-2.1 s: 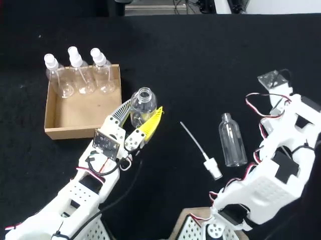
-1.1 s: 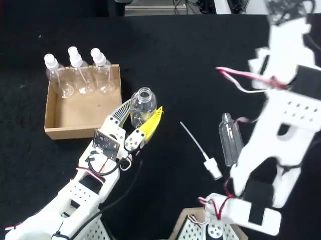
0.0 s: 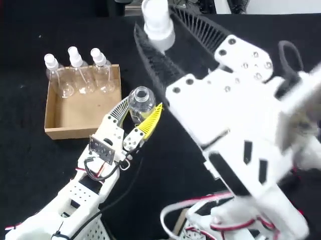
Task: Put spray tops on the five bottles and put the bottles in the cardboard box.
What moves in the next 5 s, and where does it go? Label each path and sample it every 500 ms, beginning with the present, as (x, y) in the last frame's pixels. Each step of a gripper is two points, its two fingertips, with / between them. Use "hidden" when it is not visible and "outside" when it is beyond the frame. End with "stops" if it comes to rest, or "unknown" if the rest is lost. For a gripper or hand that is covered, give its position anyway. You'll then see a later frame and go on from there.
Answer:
white spray top: (160, 28) (155, 37) (129, 49) (126, 33) (136, 42) (129, 43) (123, 45) (124, 45) (134, 42) (132, 47) (127, 55)
right gripper: (136, 23)/(168, 6) (130, 33)/(163, 14) (105, 48)/(133, 25) (105, 30)/(126, 11) (115, 38)/(137, 21) (110, 40)/(130, 23) (104, 41)/(123, 25) (107, 41)/(125, 27) (115, 36)/(135, 22) (114, 42)/(133, 27) (110, 50)/(127, 36)

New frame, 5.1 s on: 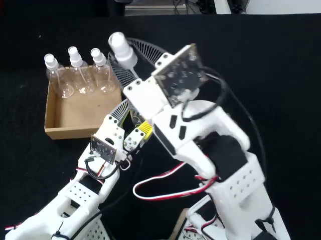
clear plastic bottle: (142, 107) (142, 107) (142, 107) (142, 107) (142, 107) (142, 107) (120, 99) (98, 90) (97, 95) (63, 94) hidden
white spray top: (126, 56) (143, 92) (142, 91) (142, 91) (142, 91) (142, 91) (117, 82) (93, 73) (92, 74) (53, 71) hidden
left gripper: (132, 97)/(162, 104) (132, 97)/(162, 104) (132, 97)/(162, 104) (132, 97)/(162, 104) (132, 97)/(162, 104) (132, 97)/(162, 104) (110, 91)/(140, 94) (87, 86)/(117, 83) (86, 91)/(114, 89) (52, 90)/(81, 85) (0, 121)/(3, 104)
right gripper: (109, 52)/(125, 38) (123, 80)/(147, 57) (171, 72)/(186, 61) (213, 101)/(238, 99) (205, 119)/(229, 116) (192, 121)/(218, 119) stops

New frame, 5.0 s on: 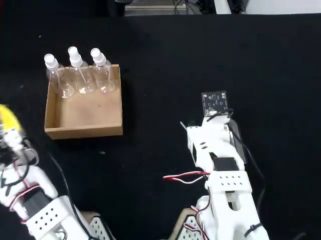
left gripper: (0, 121)/(3, 104) (0, 133)/(0, 114) (0, 142)/(0, 124) (0, 147)/(0, 130) (0, 152)/(0, 136) (0, 155)/(0, 140) (0, 156)/(0, 141) (0, 155)/(0, 139) (0, 155)/(1, 133) (0, 155)/(1, 127) (0, 157)/(0, 128)

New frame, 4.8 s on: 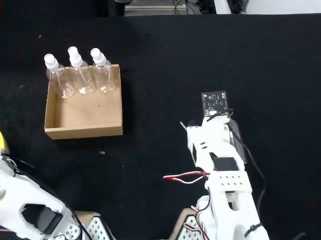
left gripper: (0, 156)/(0, 127) (0, 157)/(0, 129) (0, 160)/(0, 131) (0, 166)/(0, 135) (0, 180)/(0, 148) (0, 190)/(0, 157) (0, 182)/(0, 150) (0, 165)/(0, 137) (0, 155)/(0, 133) (0, 153)/(0, 133) (0, 152)/(0, 134)

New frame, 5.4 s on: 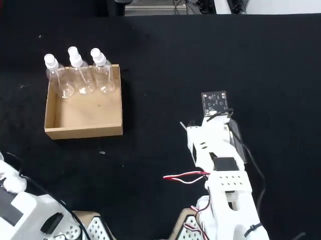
clear plastic bottle: hidden hidden hidden hidden (36, 101) (53, 102) (58, 105) (60, 108) stops
white spray top: hidden hidden hidden hidden (24, 85) (43, 86) (49, 90) (51, 92) stops
left gripper: (0, 151)/(0, 136) (0, 151)/(0, 136) (0, 135)/(0, 119) (2, 112)/(12, 97) (16, 87)/(44, 79) (37, 87)/(63, 83) (44, 92)/(68, 90) (47, 96)/(70, 93) stops

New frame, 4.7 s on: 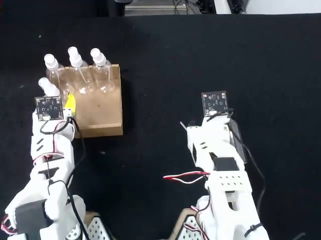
left gripper: (46, 94)/(70, 92) (47, 95)/(70, 93) (44, 96)/(81, 95) (43, 100)/(78, 97) (40, 103)/(77, 99) (42, 120)/(82, 117) (47, 128)/(86, 127) (58, 134)/(97, 137) stops
right gripper: (192, 121)/(218, 119) (192, 121)/(218, 119) (192, 121)/(218, 119) (192, 121)/(218, 119) (192, 121)/(218, 119) (197, 120)/(223, 118) (220, 118)/(246, 119) (223, 132)/(251, 133) (221, 142)/(248, 140) (222, 143)/(243, 141) (225, 141)/(246, 139)

